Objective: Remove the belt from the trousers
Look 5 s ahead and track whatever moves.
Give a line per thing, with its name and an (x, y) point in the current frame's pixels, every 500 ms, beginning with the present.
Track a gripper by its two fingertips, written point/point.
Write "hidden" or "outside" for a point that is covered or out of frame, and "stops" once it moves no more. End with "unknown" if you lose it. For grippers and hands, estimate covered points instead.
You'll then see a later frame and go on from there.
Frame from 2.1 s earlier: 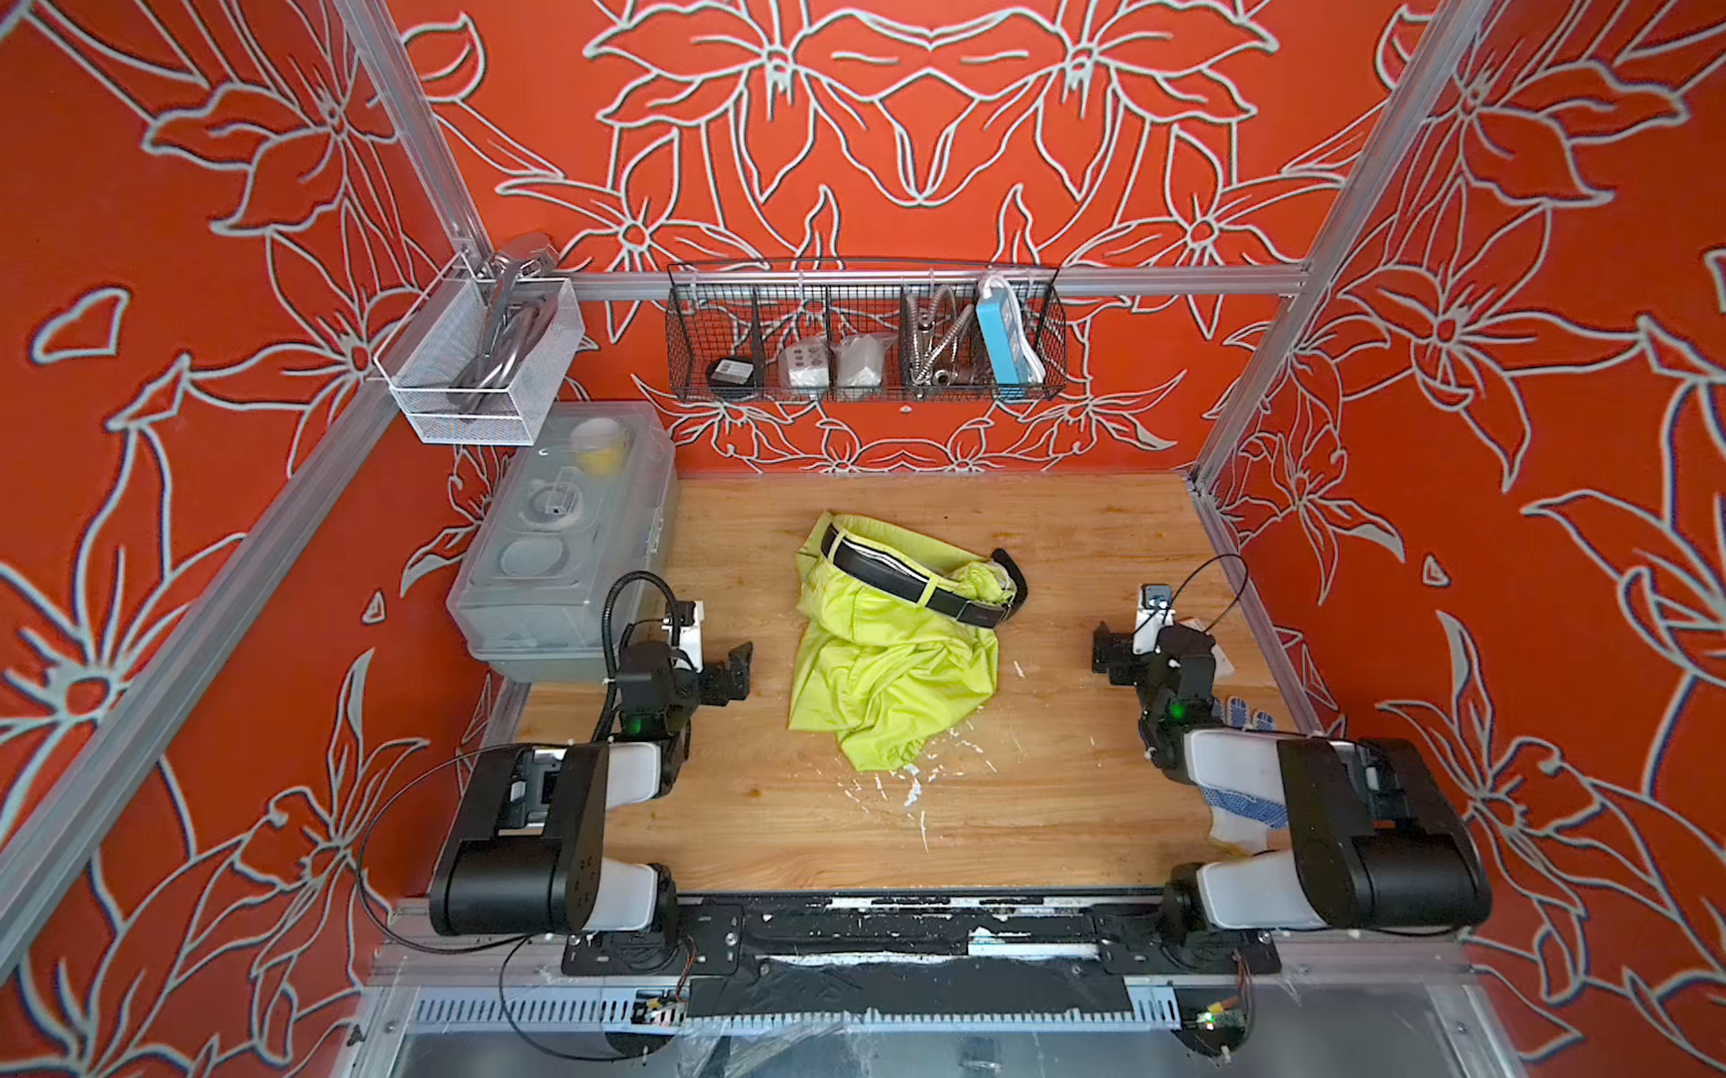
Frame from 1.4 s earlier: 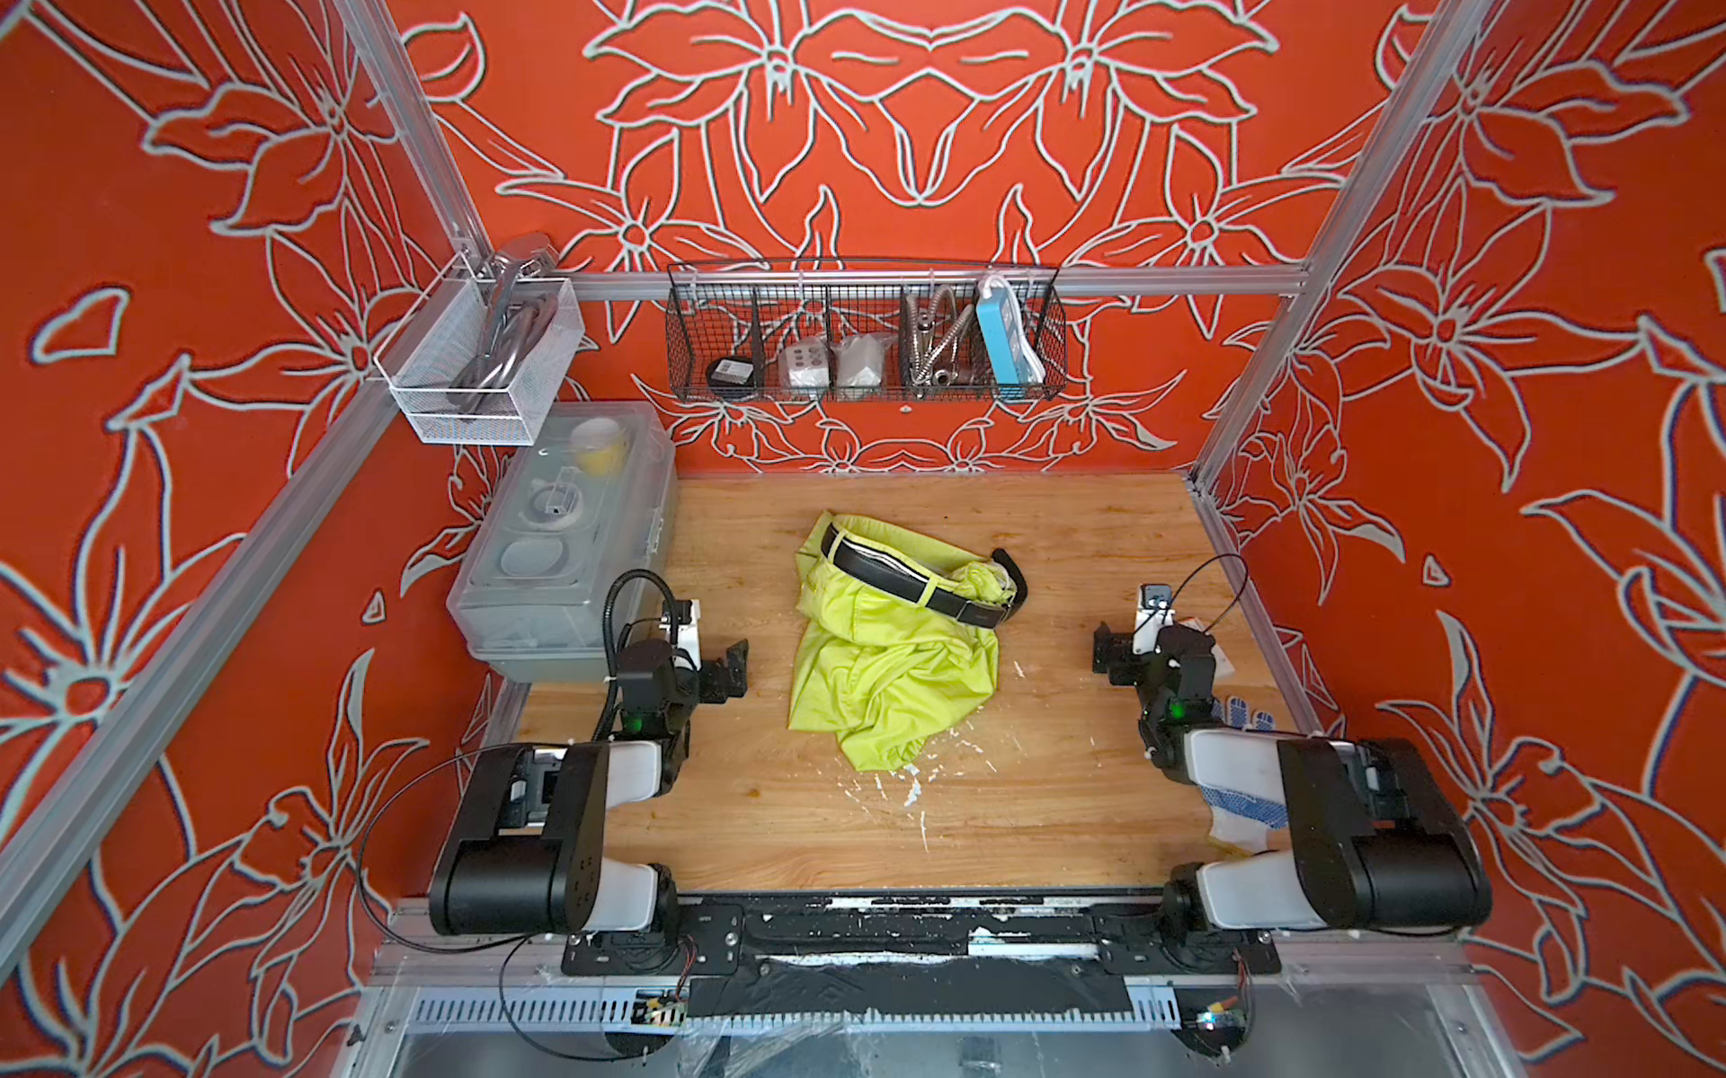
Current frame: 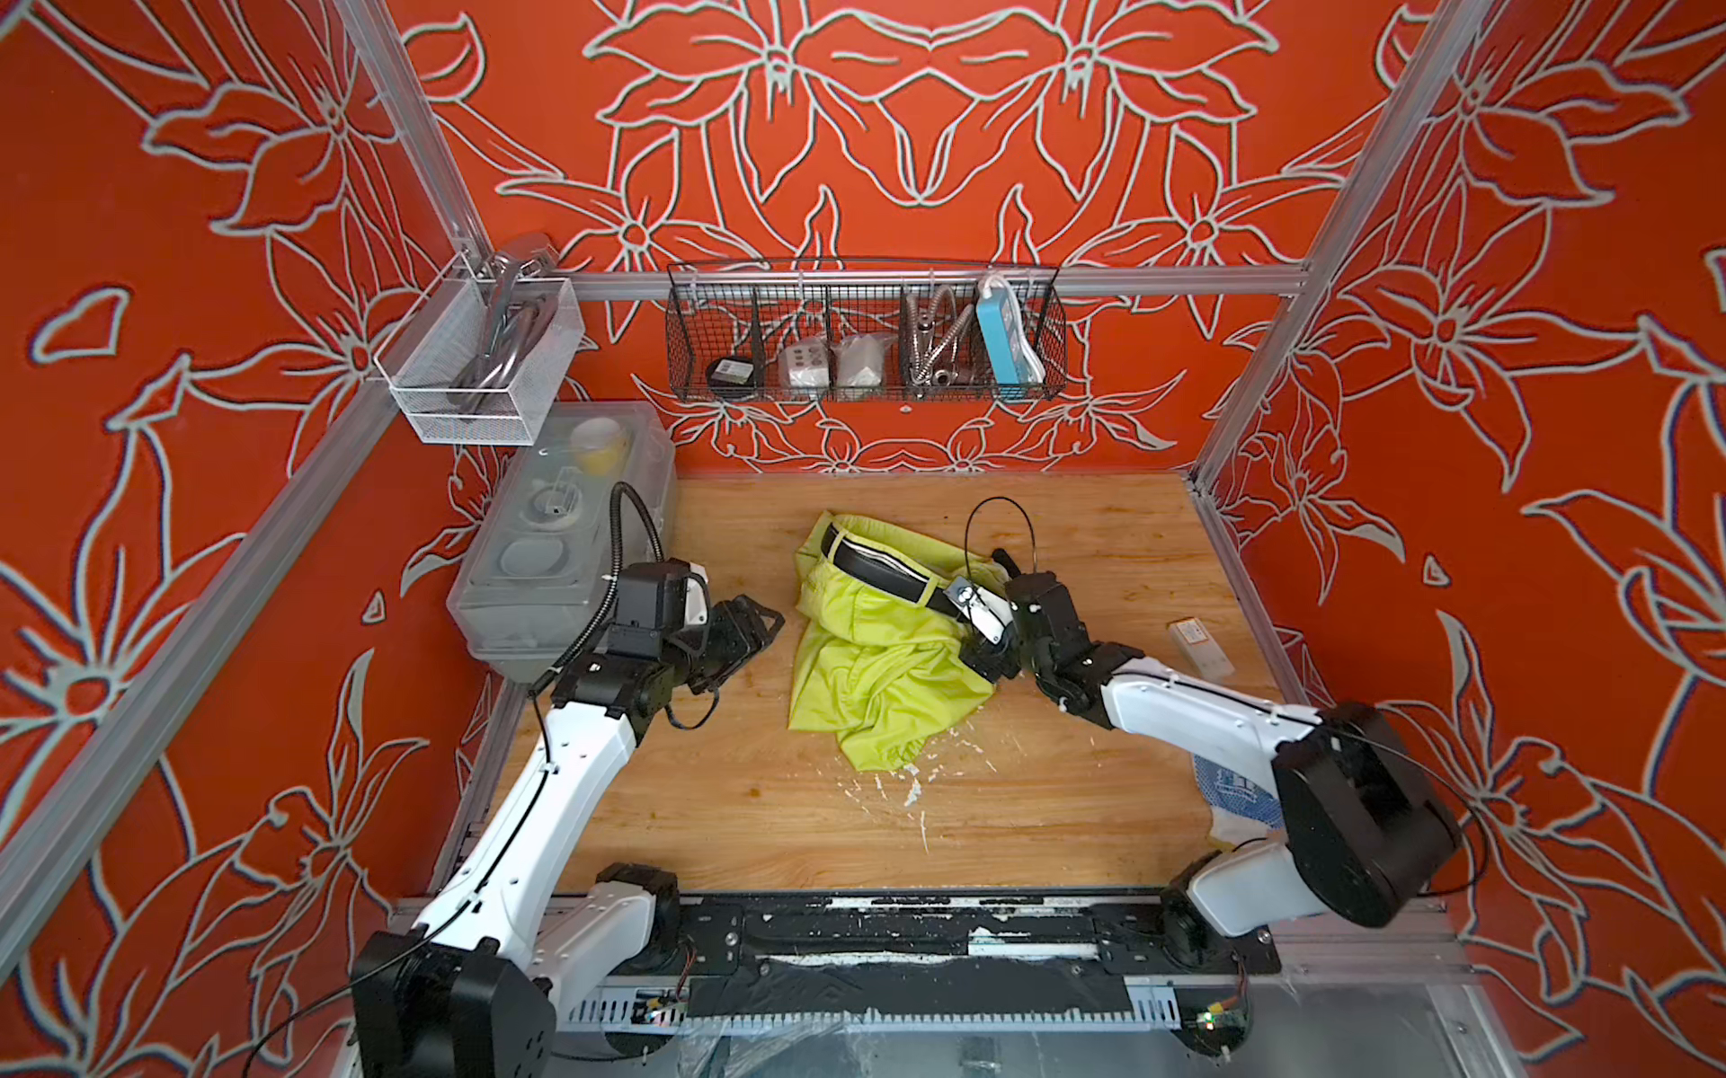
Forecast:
yellow trousers: (890, 647) (882, 644) (868, 632) (849, 636) (843, 637) (841, 639) (841, 639) (841, 639) (840, 643) stops
black belt: (922, 579) (914, 552) (938, 540) (937, 568) (937, 573) (938, 577) (938, 577) (938, 579) (933, 586) (925, 594) (918, 602)
robot's left gripper: (749, 648)/(782, 620) (759, 630)/(791, 602) (804, 600)/(829, 590) (835, 560)/(850, 547) (891, 549)/(906, 535) (909, 511)/(926, 499) (898, 527)/(918, 514) (910, 523)/(927, 507) (926, 514)/(926, 513) (906, 541)/(908, 540) (863, 542)/(864, 541)
robot's right gripper: (966, 638)/(1006, 587) (967, 603)/(982, 586) (952, 587)/(967, 569) (939, 626)/(951, 611) (937, 625)/(948, 611) (940, 630)/(951, 616) (940, 630)/(951, 616) (939, 630)/(951, 616) (941, 630)/(953, 615) (966, 594)/(993, 568) (962, 635)/(988, 602)

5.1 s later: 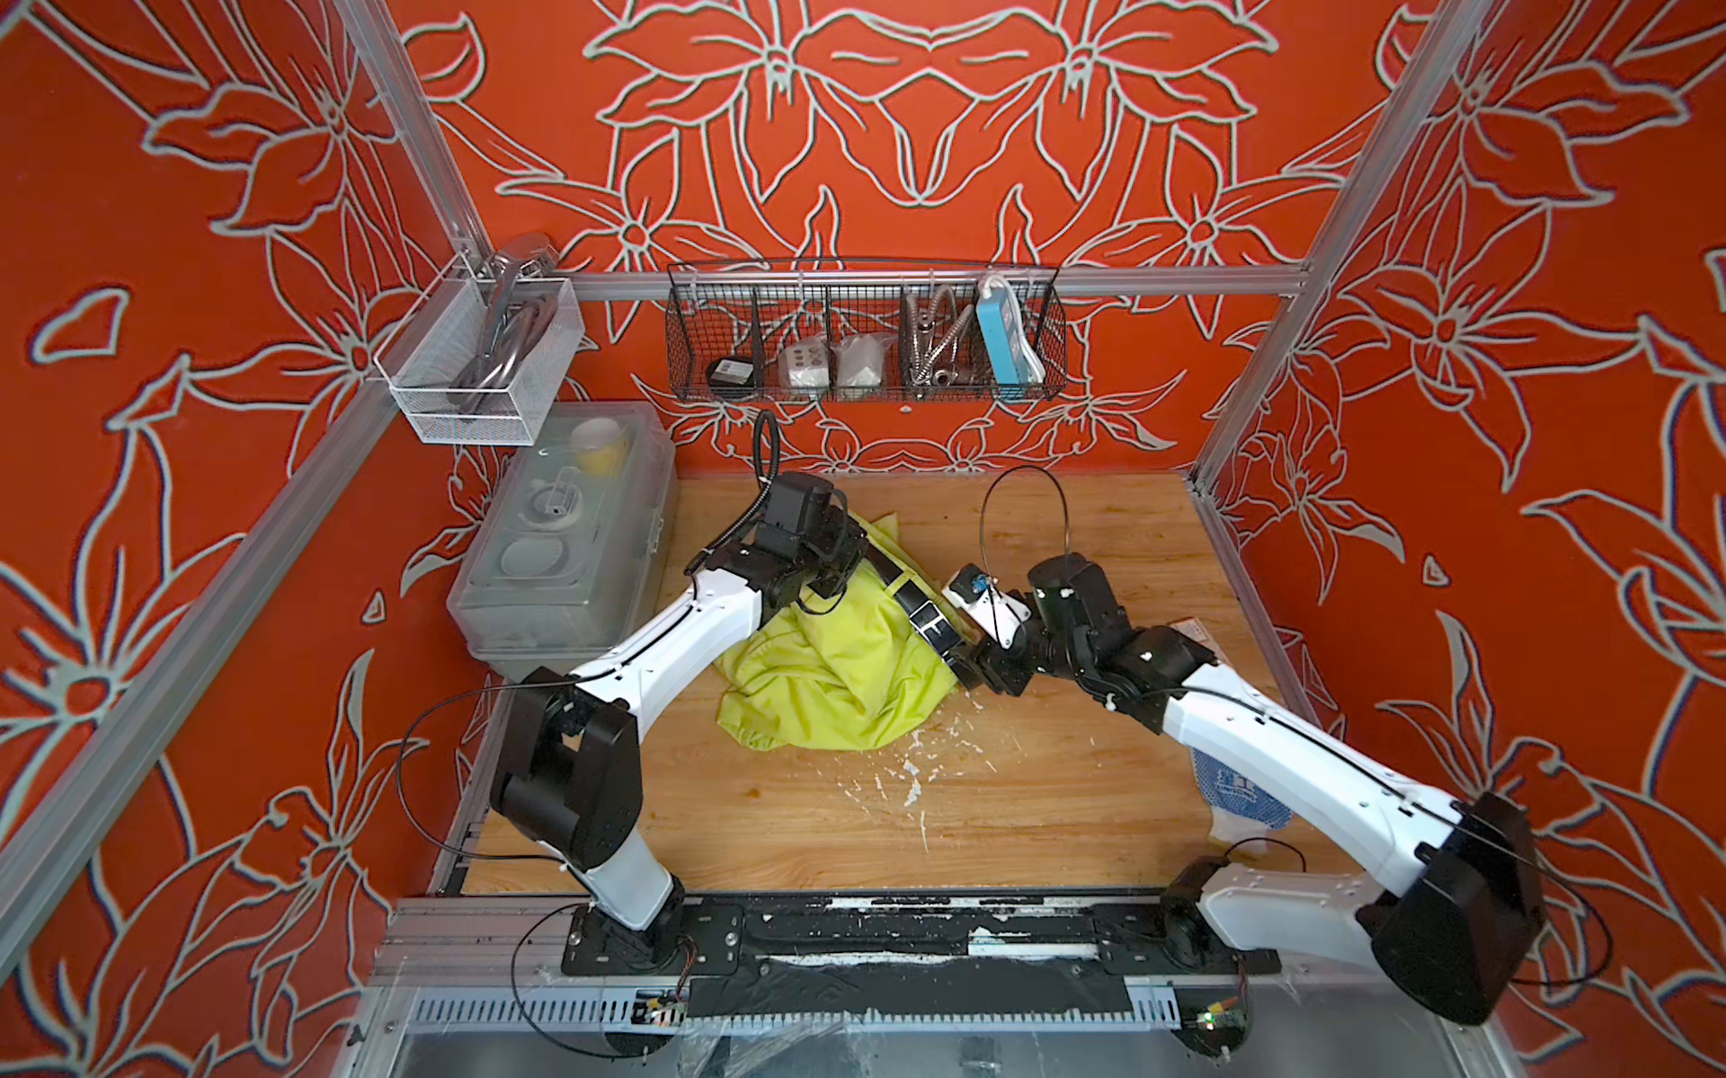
yellow trousers: (836, 655) (836, 653) (836, 650) (818, 649) (792, 656) (784, 665) (787, 673) (793, 675) (804, 676) stops
black belt: (917, 604) (910, 586) (903, 568) (889, 577) (882, 597) (889, 619) (900, 645) (903, 648) (912, 652) stops
robot's left gripper: (863, 542)/(863, 541) (861, 543)/(862, 542) (848, 545)/(848, 544) (820, 528)/(849, 504) (813, 529)/(844, 514) (823, 567)/(849, 551) (848, 559)/(870, 544) (864, 564)/(879, 554) (891, 567)/(892, 566) (903, 562)/(904, 561) (905, 562)/(906, 561)
robot's right gripper: (953, 650)/(978, 615) (923, 655)/(945, 619) (925, 637)/(940, 614) (908, 539)/(918, 535) (879, 598)/(881, 610) (909, 662)/(918, 664) (901, 656)/(910, 658) (901, 654)/(909, 656) (904, 661)/(916, 662) (934, 632)/(964, 615) (921, 637)/(953, 606)

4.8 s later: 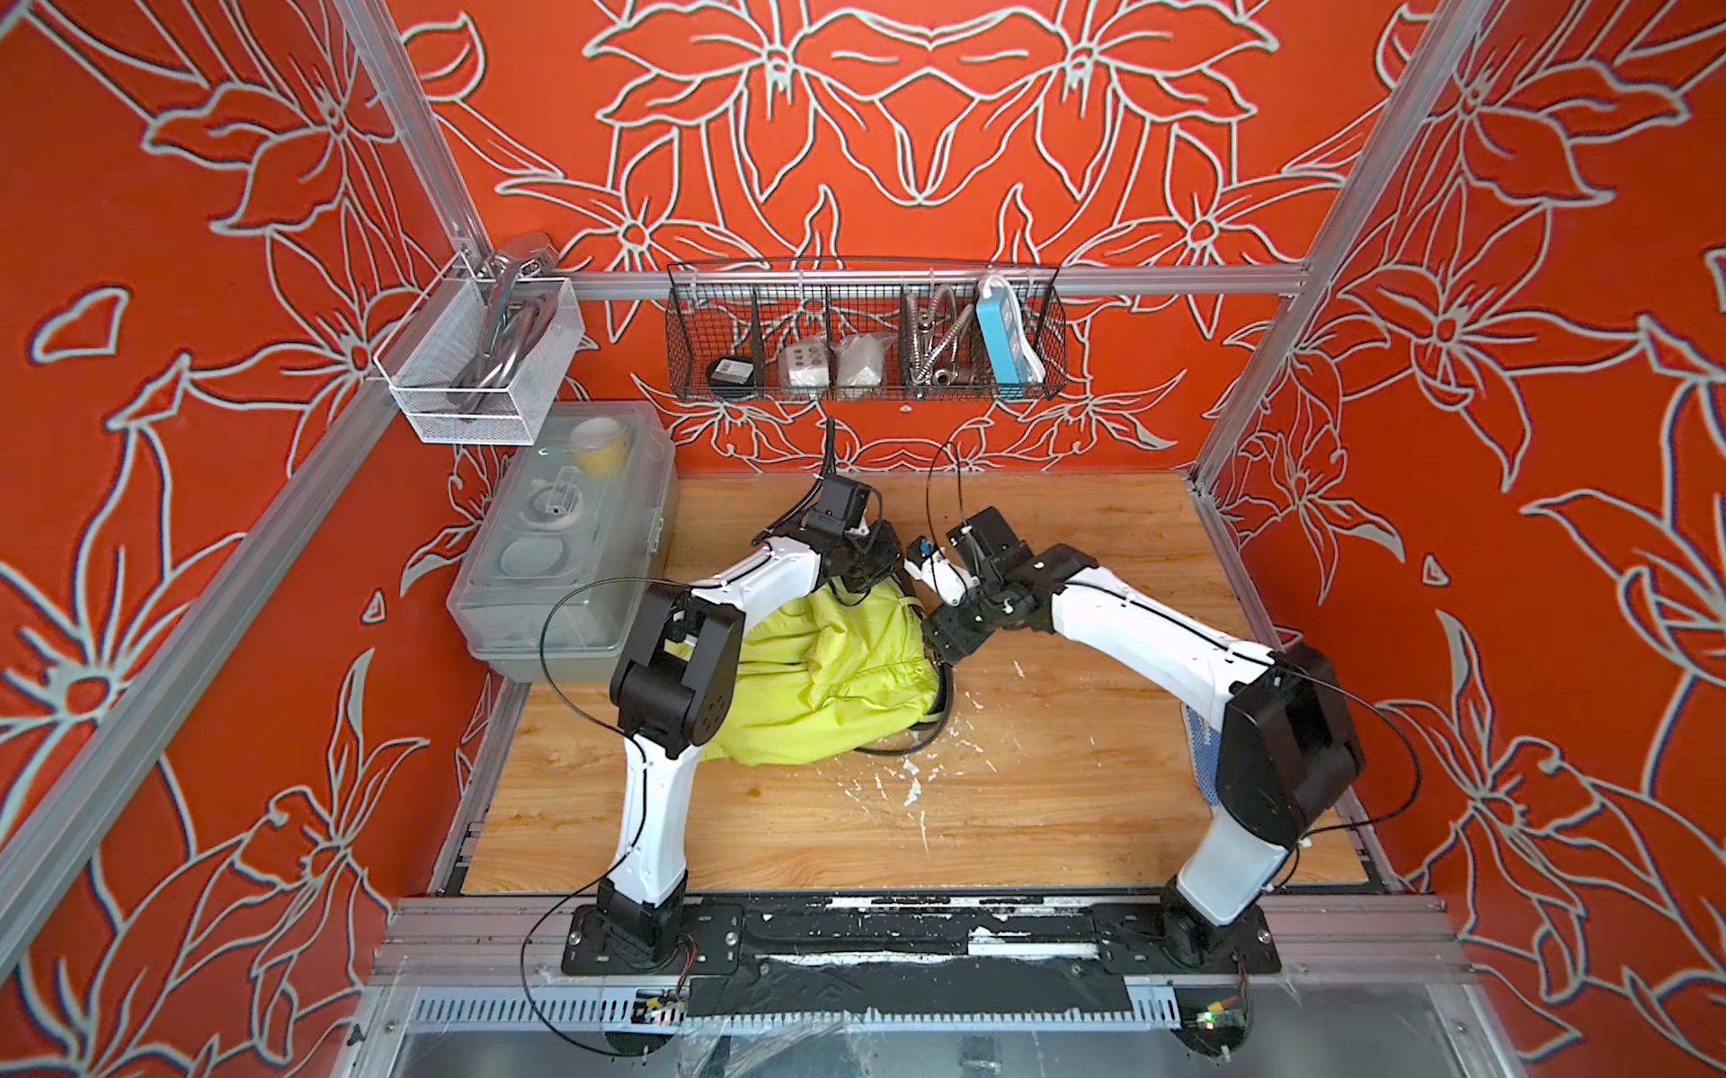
robot's right gripper: (928, 641)/(961, 609) (923, 628)/(949, 607) (908, 623)/(935, 604) (905, 624)/(928, 608) (908, 621)/(927, 608) (913, 619)/(932, 606) (917, 622)/(928, 614) (920, 612)/(921, 611) (931, 652)/(951, 638) (919, 638)/(939, 624) (921, 624)/(940, 611)

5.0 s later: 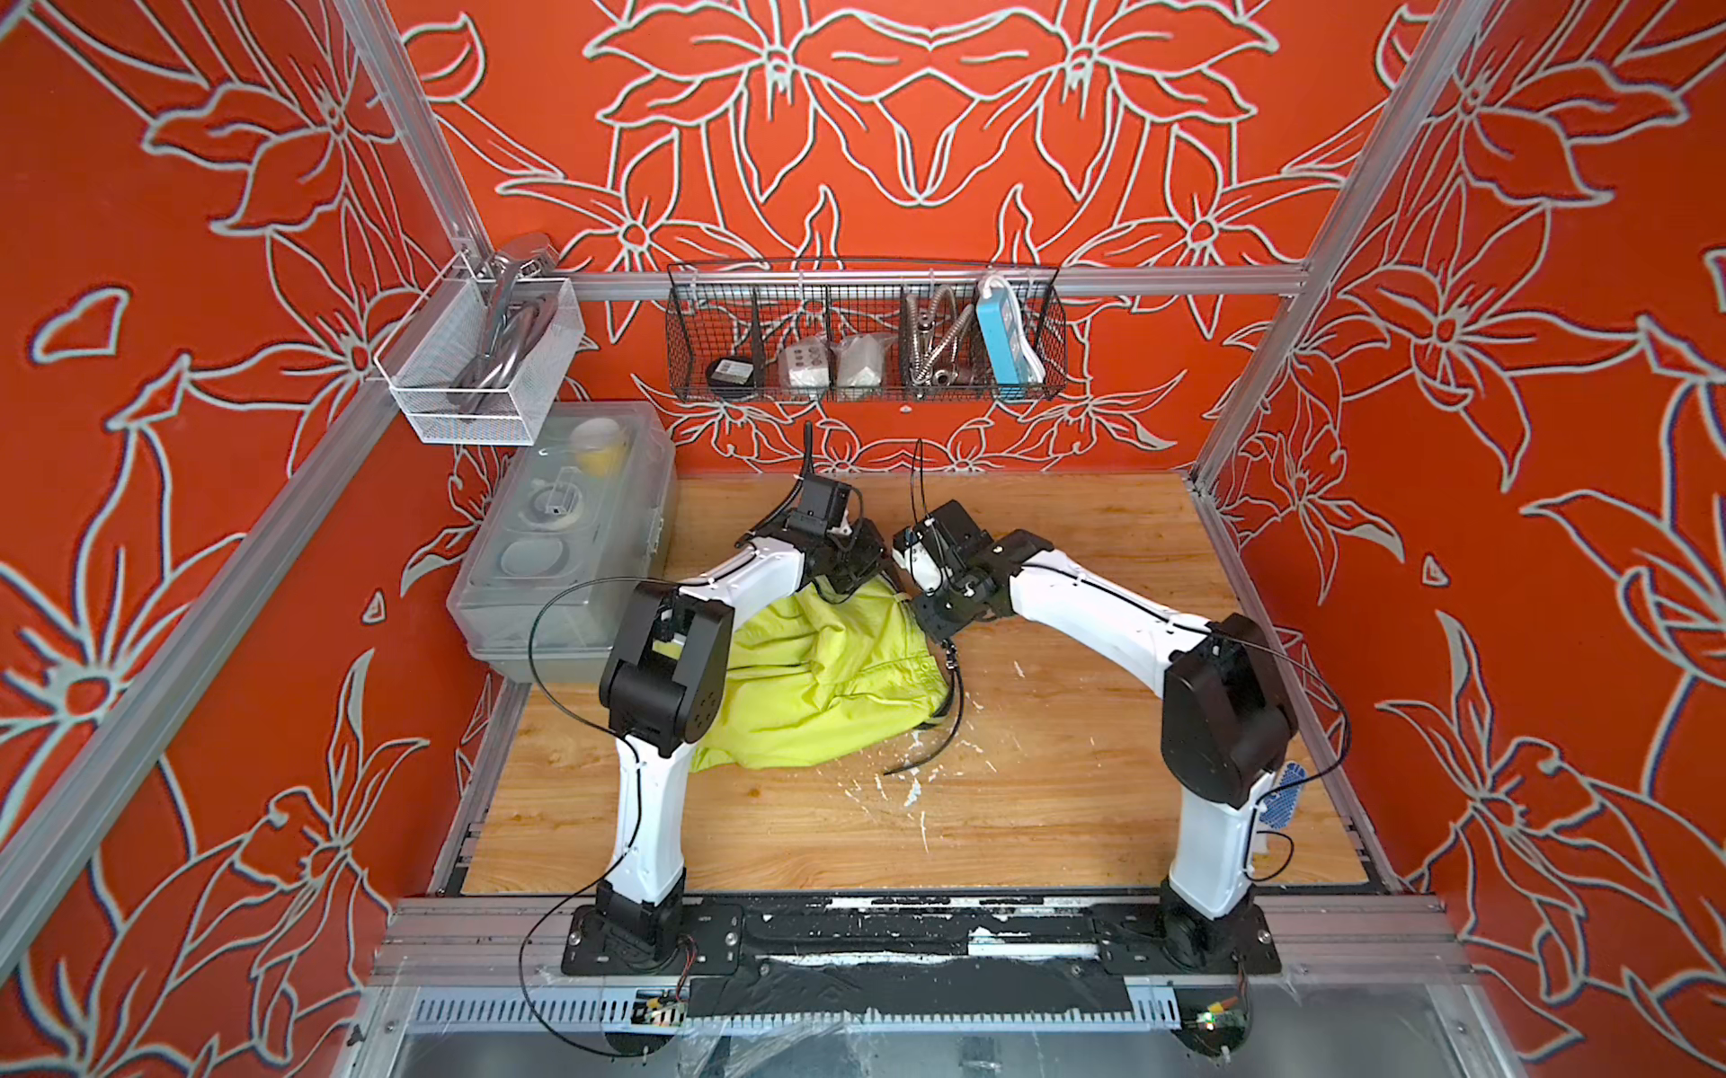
robot's left gripper: (891, 561)/(892, 559) (891, 560)/(892, 559) (891, 560)/(892, 559) (891, 561)/(892, 560) (891, 561)/(892, 560) (891, 561)/(892, 560) (891, 561)/(892, 560) (886, 535)/(887, 534) (874, 510)/(875, 508) (876, 544)/(877, 542) (877, 563)/(878, 562)

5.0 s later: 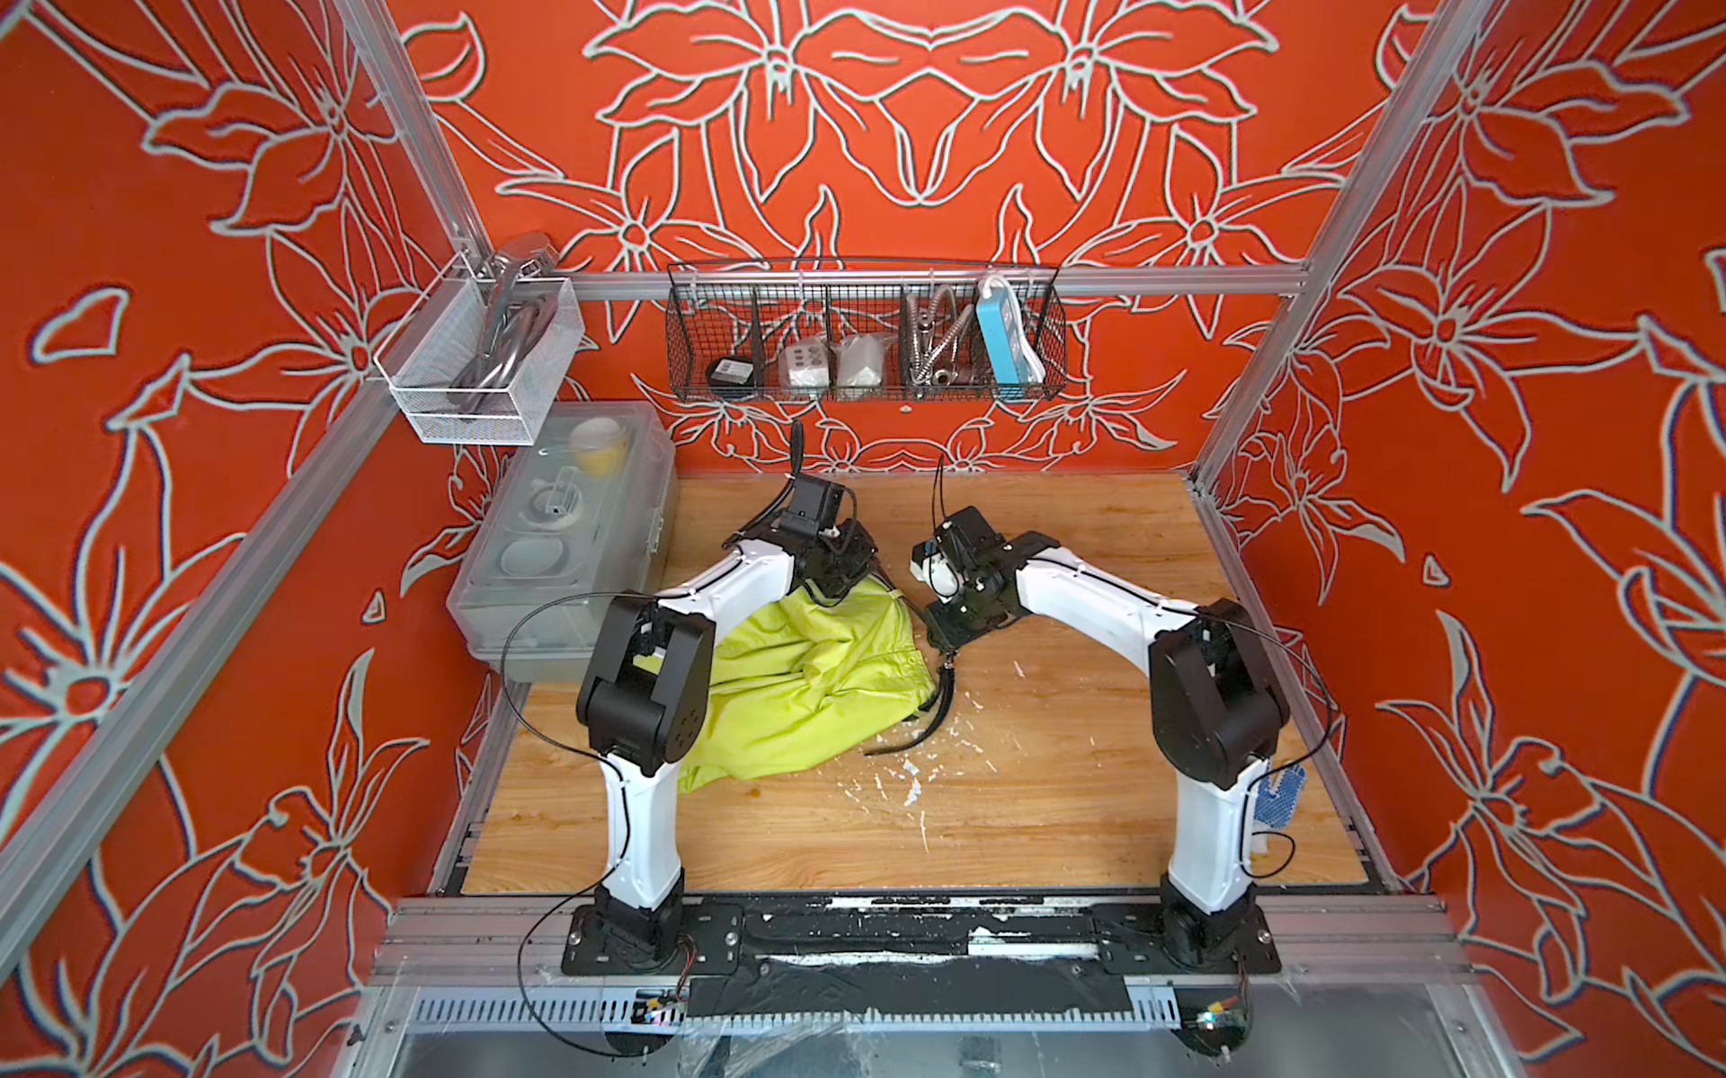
yellow trousers: (798, 682) (798, 682) (798, 682) (799, 680) (803, 667) (795, 652) (775, 636) (765, 634) (762, 645) (779, 657) (788, 665)
black belt: (920, 655) (920, 655) (920, 655) (919, 652) (916, 631) (908, 593) (878, 537) (851, 522) (836, 527) (871, 547) (890, 557)
robot's left gripper: (877, 563)/(878, 562) (878, 563)/(879, 562) (879, 564)/(879, 563) (879, 564)/(880, 563) (890, 528)/(891, 526) (873, 487)/(874, 486) (825, 434)/(825, 432) (783, 403)/(783, 401) (750, 403)/(750, 401) (791, 503)/(816, 485) (878, 591)/(895, 586)
robot's right gripper: (931, 642)/(950, 632) (926, 629)/(944, 620) (933, 625)/(945, 620) (937, 625)/(943, 623) (931, 610)/(937, 607) (934, 603)/(940, 601) (940, 606)/(946, 604) (948, 612)/(954, 610) (962, 621)/(968, 619) (979, 595)/(985, 593) (1000, 538)/(1001, 538)

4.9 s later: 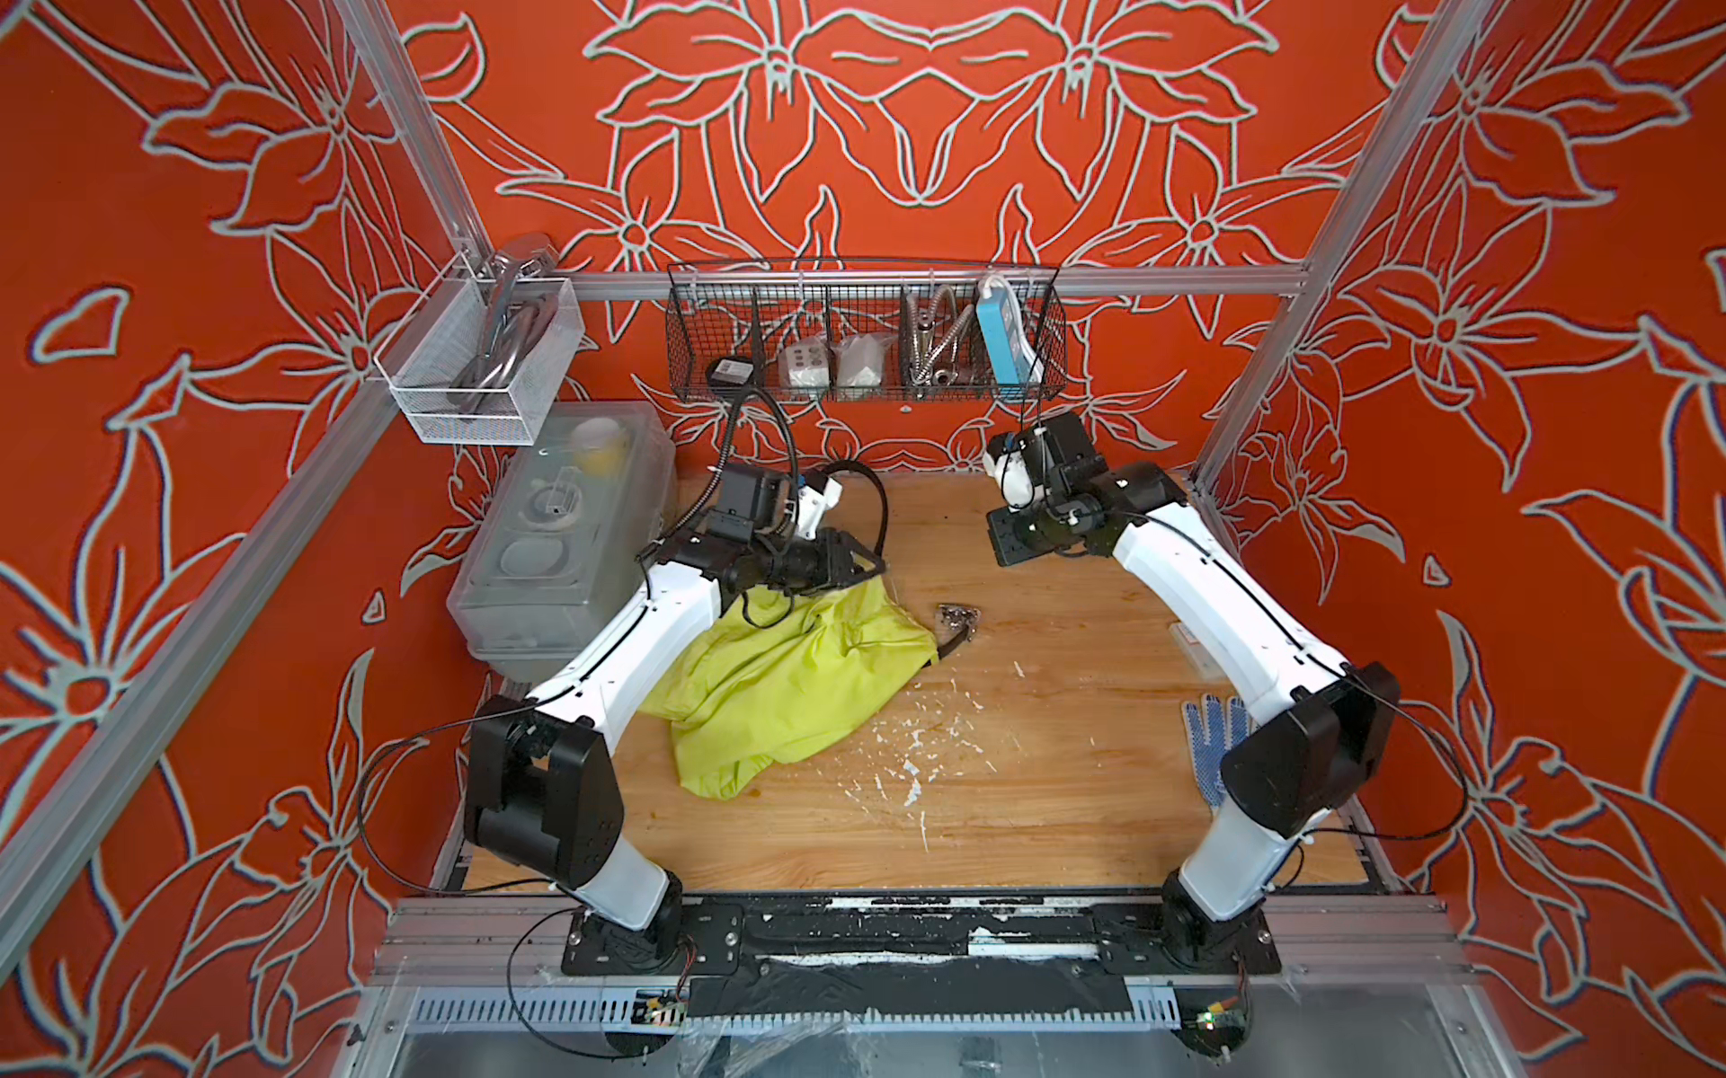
black belt: (890, 558) (890, 555) (890, 555) (890, 555) (891, 556) (906, 558) (955, 566) (978, 605) (1002, 644) stops
robot's left gripper: (865, 572)/(883, 566) (868, 648)/(871, 648) (844, 695)/(846, 695) (852, 691)/(854, 691) (859, 689)/(861, 689) (859, 685)/(861, 685) (851, 680)/(853, 680) (844, 678)/(846, 677) (832, 682)/(834, 681) (815, 690)/(816, 689) (814, 692)/(816, 691)
robot's right gripper: (999, 539)/(999, 539) (978, 601)/(1006, 594) (947, 614)/(976, 612) (952, 632)/(981, 631) (954, 640)/(979, 638) (969, 627)/(971, 627) (1074, 485)/(1076, 485) (1252, 487)/(1254, 488) (1114, 584)/(1115, 584) (1090, 591)/(1091, 591) (1065, 572)/(1113, 575)

